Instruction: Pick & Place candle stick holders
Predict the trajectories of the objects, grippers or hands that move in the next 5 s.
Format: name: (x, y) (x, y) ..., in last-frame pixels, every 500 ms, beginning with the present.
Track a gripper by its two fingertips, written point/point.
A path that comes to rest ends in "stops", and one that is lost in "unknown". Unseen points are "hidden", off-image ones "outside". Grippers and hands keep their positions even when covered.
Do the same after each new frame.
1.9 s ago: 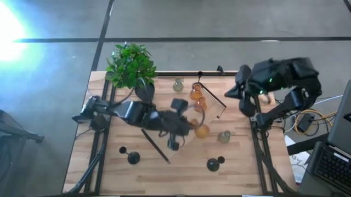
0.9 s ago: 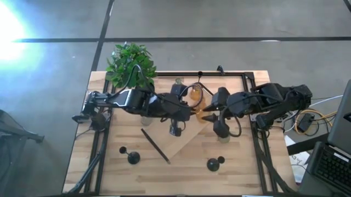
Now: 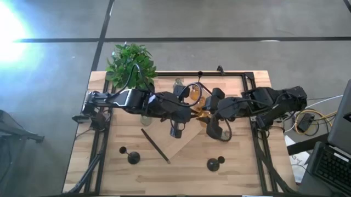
amber glass candlestick holder: (204, 117) (204, 117) (207, 116) (212, 114) (218, 113) (218, 112) (216, 111) (214, 109) stops
robot's left gripper: (196, 113)/(196, 114) (195, 112)/(195, 114) (195, 110)/(194, 116) (183, 98)/(183, 107) (169, 88)/(171, 97) (163, 84)/(166, 93) stops
robot's right gripper: (197, 118)/(199, 110) (198, 116)/(199, 112) (200, 114)/(201, 110) (216, 106)/(218, 102) (217, 109)/(219, 105) (216, 109)/(219, 106) (214, 108)/(216, 106) (213, 106)/(215, 104) stops

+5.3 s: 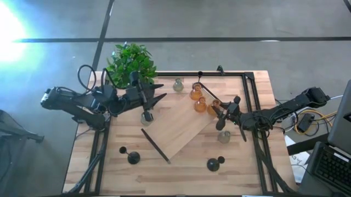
robot's left gripper: (163, 85)/(166, 93) (163, 85)/(166, 93) (163, 85)/(166, 93) (163, 85)/(166, 93) (163, 85)/(166, 93) (163, 85)/(166, 93) (156, 86)/(158, 94) (146, 84)/(148, 92) (142, 78)/(144, 86) (138, 73)/(140, 81) (137, 71)/(140, 79)
robot's right gripper: (211, 106)/(214, 102) (211, 106)/(215, 101) (210, 104)/(215, 97) (214, 92)/(220, 85) (234, 70)/(240, 63) (248, 75)/(248, 66) (222, 109)/(221, 104) (225, 92)/(225, 90) (220, 61)/(220, 60) (201, 48)/(202, 47) (190, 51)/(190, 50)

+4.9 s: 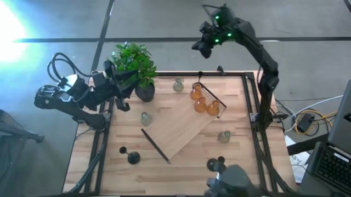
pale green glass candlestick holder: (178, 85) (178, 85) (178, 85) (178, 85) (178, 85) (179, 86) (179, 86) (180, 86) (180, 86) (180, 79) (184, 70)
robot's right gripper: (192, 49)/(192, 48) (185, 60)/(185, 59) (180, 66)/(181, 65) (178, 74)/(178, 73) (180, 75)/(181, 73) (177, 79)/(179, 76) (177, 78)/(179, 76) (180, 82)/(182, 80) (180, 81)/(180, 80) (181, 76)/(181, 75) (187, 63)/(187, 63)

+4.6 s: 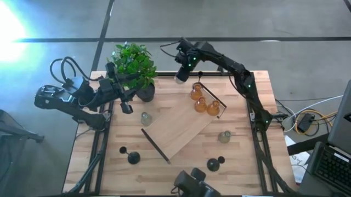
pale green glass candlestick holder: (180, 78) (185, 68) (185, 69) (178, 77) (175, 79) (173, 81) stops
robot's left gripper: (140, 75)/(144, 83) (141, 75)/(144, 83) (158, 76)/(163, 83) (172, 78)/(176, 85) (174, 76)/(178, 83) (176, 75)/(180, 83) (179, 78)/(183, 85) (177, 76)/(181, 83) (175, 73)/(180, 85) (175, 71)/(181, 83) (174, 69)/(180, 81)
robot's right gripper: (181, 74)/(181, 73) (189, 61)/(189, 61) (198, 68)/(198, 68) (186, 75)/(186, 74) (184, 77)/(184, 77) (183, 79)/(183, 79) (182, 81)/(182, 81) (181, 83)/(181, 82) (181, 83)/(181, 83) (182, 82)/(182, 81) (181, 80)/(181, 79)

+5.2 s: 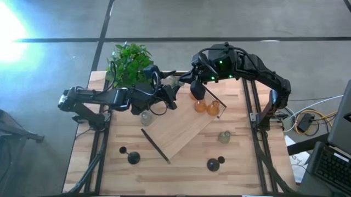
pale green glass candlestick holder: (173, 82) (173, 82) (172, 82) (172, 83) (167, 96) (156, 106) (157, 112) (157, 118) (157, 123) (156, 126) (155, 129)
robot's left gripper: (174, 70)/(180, 82) (176, 74)/(179, 80) (176, 75)/(179, 80) (174, 76)/(177, 81) (169, 88)/(171, 94) (158, 100)/(159, 105) (159, 105)/(160, 110) (162, 111)/(162, 116) (161, 119)/(161, 125) (159, 122)/(159, 127) (158, 124)/(158, 129)
robot's right gripper: (181, 79)/(181, 79) (180, 80)/(180, 80) (180, 81)/(180, 80) (186, 75)/(188, 70) (207, 67)/(212, 60) (220, 62)/(225, 57) (230, 65)/(235, 61) (232, 67)/(237, 63) (230, 66)/(235, 63) (231, 65)/(235, 63) (229, 63)/(233, 61)

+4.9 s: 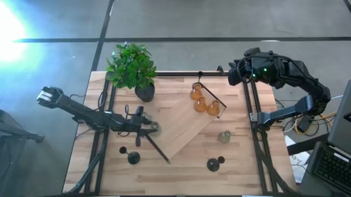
robot's left gripper: (158, 124)/(158, 129) (158, 125)/(157, 130) (158, 124)/(157, 130) (158, 125)/(157, 130) (157, 124)/(157, 132) (155, 121)/(154, 131) (146, 118)/(145, 127) (136, 111)/(138, 120) (135, 115)/(139, 122) (137, 112)/(140, 120) (140, 113)/(143, 120)

